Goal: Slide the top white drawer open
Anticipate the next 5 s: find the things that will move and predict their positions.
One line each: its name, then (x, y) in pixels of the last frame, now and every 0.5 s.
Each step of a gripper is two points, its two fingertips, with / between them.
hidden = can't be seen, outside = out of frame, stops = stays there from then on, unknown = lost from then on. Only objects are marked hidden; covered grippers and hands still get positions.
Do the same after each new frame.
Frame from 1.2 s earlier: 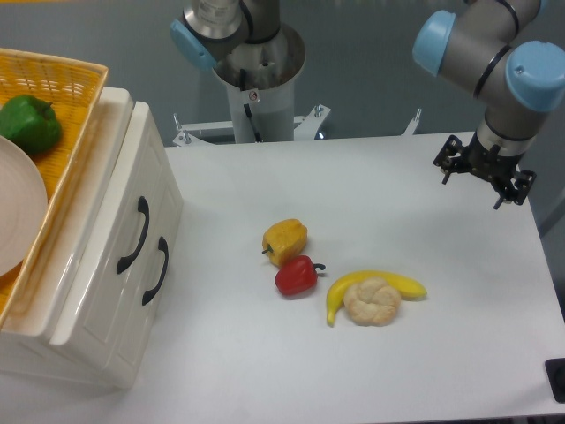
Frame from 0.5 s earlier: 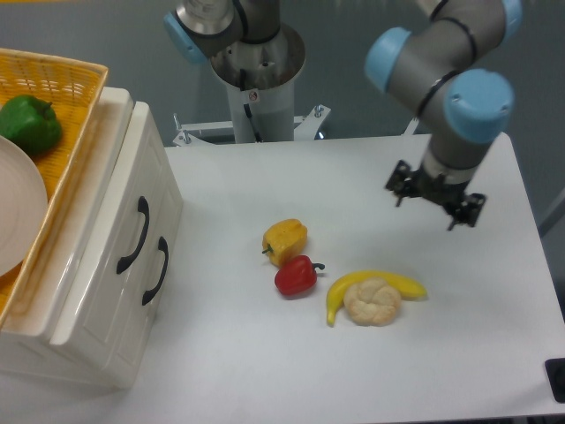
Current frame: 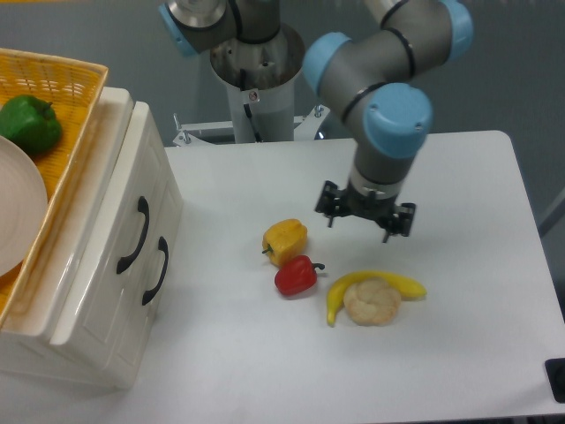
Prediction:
top white drawer: (53, 225) (53, 225) (53, 225) (53, 225) (53, 225) (53, 225) (61, 226) (74, 228) (95, 229) (122, 231) (150, 232)
gripper: (383, 239)/(333, 227) (315, 245)/(262, 240) (224, 247)/(169, 239) (195, 245)/(140, 233) (189, 248)/(135, 236) (189, 252)/(136, 240) (203, 251)/(150, 241) (216, 253)/(164, 243) (236, 254)/(183, 244) (268, 255)/(216, 246) (293, 254)/(242, 246)

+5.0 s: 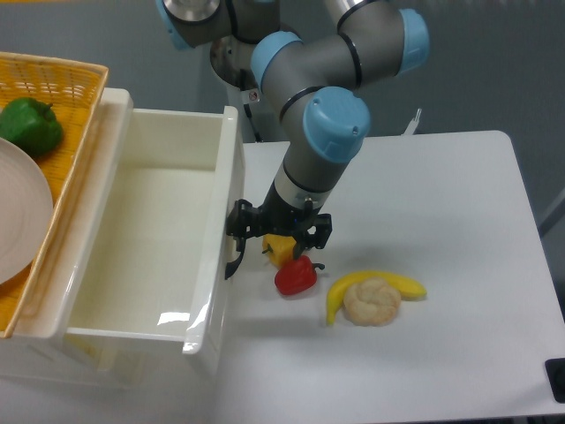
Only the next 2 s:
gripper: (293, 254)/(242, 246) (300, 255)/(249, 247) (316, 248)/(268, 242) (416, 243)/(366, 248) (473, 239)/(422, 219)

